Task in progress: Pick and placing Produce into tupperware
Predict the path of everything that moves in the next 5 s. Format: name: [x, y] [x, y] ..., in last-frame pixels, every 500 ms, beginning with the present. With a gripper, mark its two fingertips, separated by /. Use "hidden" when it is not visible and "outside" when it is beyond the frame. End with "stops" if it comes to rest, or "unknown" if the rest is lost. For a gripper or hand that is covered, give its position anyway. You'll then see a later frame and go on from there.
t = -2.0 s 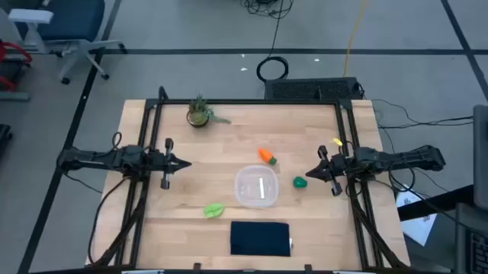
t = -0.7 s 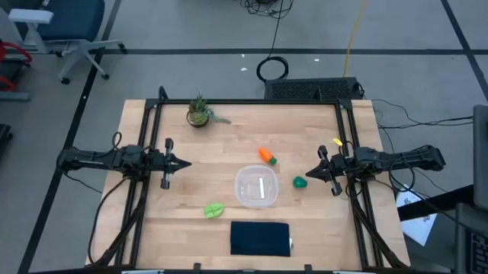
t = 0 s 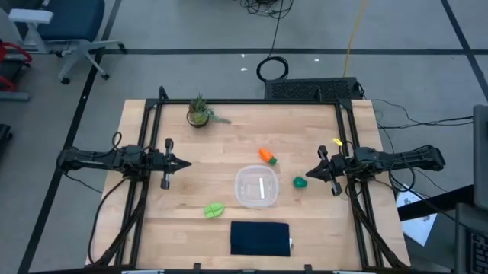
robot's right gripper: [306, 175]/[306, 175] [307, 174]/[307, 174] [308, 173]/[308, 173] [306, 171]/[306, 171] [307, 179]/[307, 179] [307, 178]/[307, 178] [308, 177]/[308, 177] [308, 168]/[308, 168] [302, 165]/[302, 165] stops

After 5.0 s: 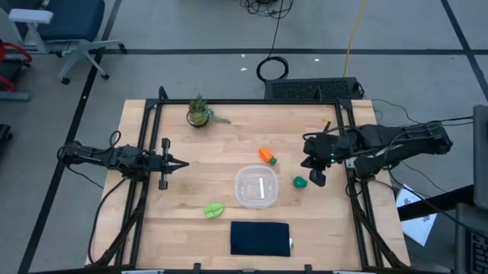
robot's right gripper: [302, 165]/[302, 165] [303, 170]/[303, 170] [305, 172]/[305, 172] [304, 176]/[306, 169] [298, 180]/[300, 166] [299, 183]/[301, 168] [298, 187]/[300, 174] [296, 189]/[298, 176] [296, 189]/[298, 177] [296, 188]/[297, 178] [292, 185]/[293, 176]

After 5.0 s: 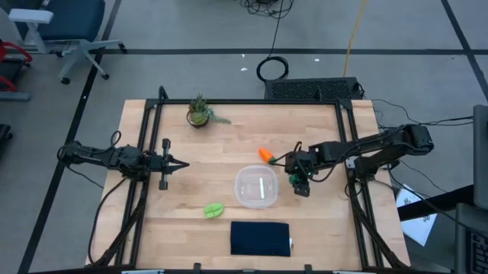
dark green toy pepper: [295, 180] [296, 174] [295, 174] [291, 175] [277, 177] [263, 181] [259, 186] stops
robot's right gripper: [292, 185]/[293, 176] [294, 181]/[295, 171] [294, 181]/[295, 170] [290, 182]/[290, 170] [277, 183]/[277, 173] [262, 186]/[261, 175] [258, 191]/[255, 181] stops

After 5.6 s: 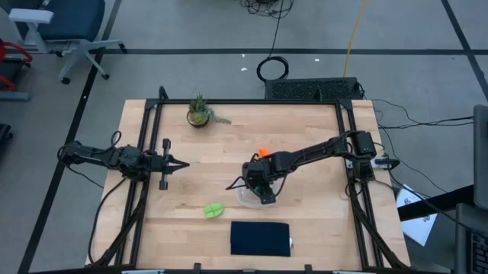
robot's right gripper: [257, 192]/[255, 181] [258, 191]/[256, 181] [258, 193]/[256, 181] [257, 193]/[256, 180] [258, 189]/[256, 175] [258, 183]/[257, 175] [259, 183]/[259, 183] [262, 168]/[262, 168] [291, 148]/[291, 148] [301, 156]/[301, 156] [304, 156]/[304, 156]

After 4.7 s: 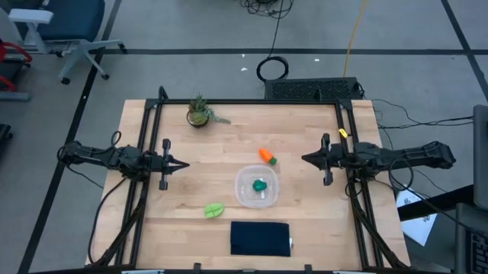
robot's left gripper: [190, 166]/[190, 166] [189, 167]/[189, 167] [188, 163]/[188, 163] [203, 169]/[203, 169] [213, 189]/[213, 189] [213, 197]/[213, 197] [207, 216]/[207, 218] [211, 208]/[214, 221] [216, 194]/[220, 210] [212, 197]/[216, 215] [211, 198]/[216, 216]
robot's right gripper: [303, 156]/[303, 156] [303, 157]/[303, 157] [303, 157]/[303, 157] [303, 158]/[303, 158] [303, 160]/[303, 160] [302, 162]/[302, 162] [301, 163]/[301, 163] [302, 166]/[302, 166] stops

